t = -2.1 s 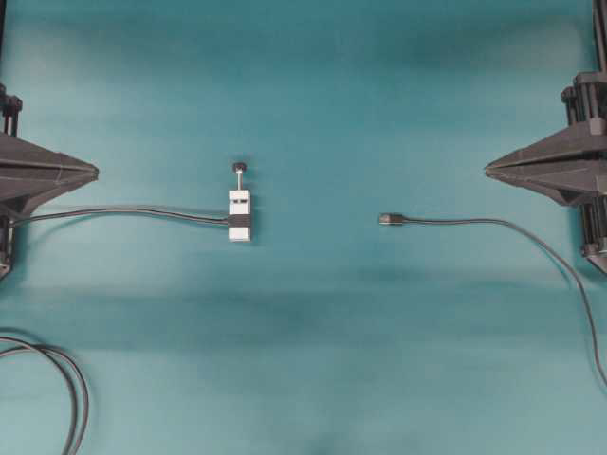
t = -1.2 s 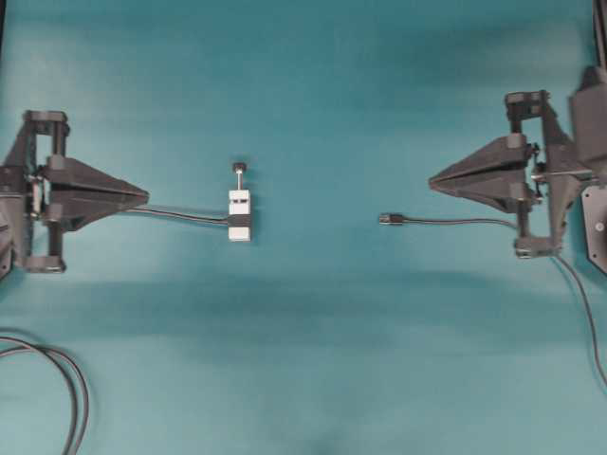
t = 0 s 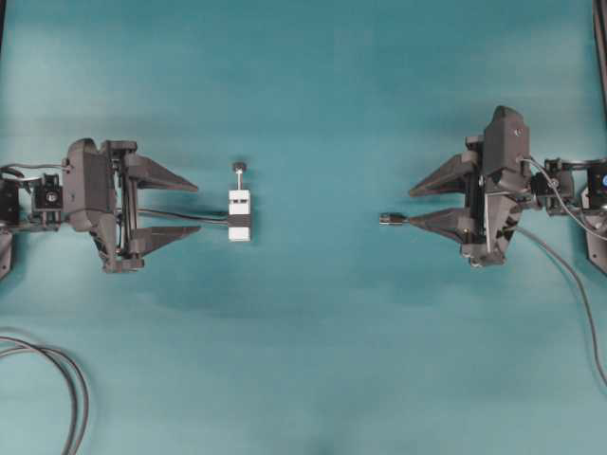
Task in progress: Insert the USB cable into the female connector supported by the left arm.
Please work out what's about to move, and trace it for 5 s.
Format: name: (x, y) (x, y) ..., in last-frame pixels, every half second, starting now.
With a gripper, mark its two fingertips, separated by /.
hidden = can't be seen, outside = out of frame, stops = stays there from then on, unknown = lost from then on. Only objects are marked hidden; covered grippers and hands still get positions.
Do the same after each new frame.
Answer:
black USB cable plug: (392, 219) (392, 219) (392, 219) (392, 219) (392, 219) (392, 221) (382, 226) (348, 222) (326, 221) (301, 223) (280, 225)
robot's left gripper: (200, 182)/(202, 234) (202, 184)/(205, 235) (202, 184)/(204, 236) (202, 184)/(205, 236) (202, 185)/(204, 236) (202, 185)/(204, 236) (202, 190)/(203, 241) (211, 193)/(211, 244) (224, 194)/(226, 239) stops
robot's right gripper: (412, 220)/(416, 183) (407, 226)/(411, 191) (399, 226)/(404, 191) (398, 234)/(401, 200) (399, 239)/(402, 206) (405, 236)/(406, 221) (397, 241)/(397, 225) (356, 231)/(356, 214) (320, 223)/(320, 205) (304, 225)/(304, 208) (283, 232)/(283, 215)

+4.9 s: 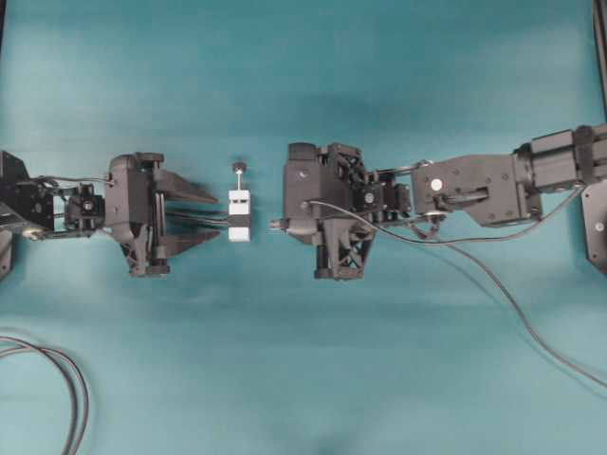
robot's right gripper: (284, 232)/(284, 215) (275, 233)/(275, 216) (270, 229)/(270, 213) (264, 226)/(264, 210) (263, 226)/(264, 210) (259, 226)/(259, 210) (266, 227)/(267, 211) (260, 226)/(261, 210) stops

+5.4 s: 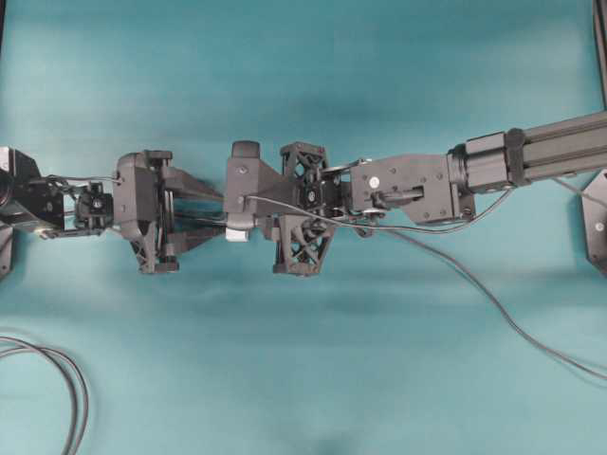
black USB cable plug: hidden (263, 221) (263, 221) (262, 225) (260, 229) (261, 230) hidden hidden (295, 223) stops
female USB connector in white clamp: (237, 211) (238, 211) (239, 211) (240, 213) (241, 216) (245, 216) hidden hidden (277, 214) stops
robot's left gripper: (231, 191)/(233, 233) (234, 193)/(235, 234) (234, 193)/(236, 235) (234, 193)/(236, 235) (233, 189)/(235, 231) (239, 193)/(240, 235) (275, 198)/(275, 241) (243, 198)/(243, 240) (226, 191)/(227, 234) (212, 169)/(215, 218) (137, 159)/(138, 213)
robot's right gripper: (256, 228)/(256, 211) (256, 228)/(258, 211) (256, 230)/(257, 213) (253, 233)/(255, 217) (250, 238)/(251, 222) (250, 240)/(251, 223) (247, 233)/(247, 229) (275, 226)/(275, 223) (310, 209)/(310, 205) (323, 221)/(324, 168) (429, 207)/(427, 149)

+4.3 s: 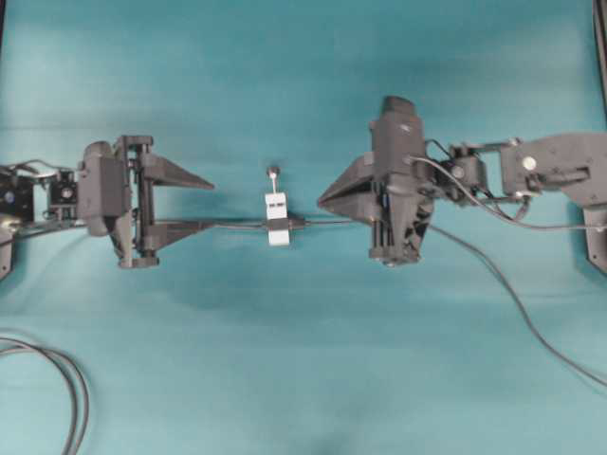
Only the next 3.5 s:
robot's left gripper: (216, 179)/(218, 225) (172, 159)/(174, 210) (86, 163)/(82, 218) (60, 157)/(52, 212) (82, 178)/(79, 230) (87, 185)/(85, 235) stops
robot's right gripper: (319, 208)/(320, 187) (369, 209)/(368, 153) (501, 212)/(495, 154) (528, 211)/(524, 154) (521, 218)/(520, 165) stops

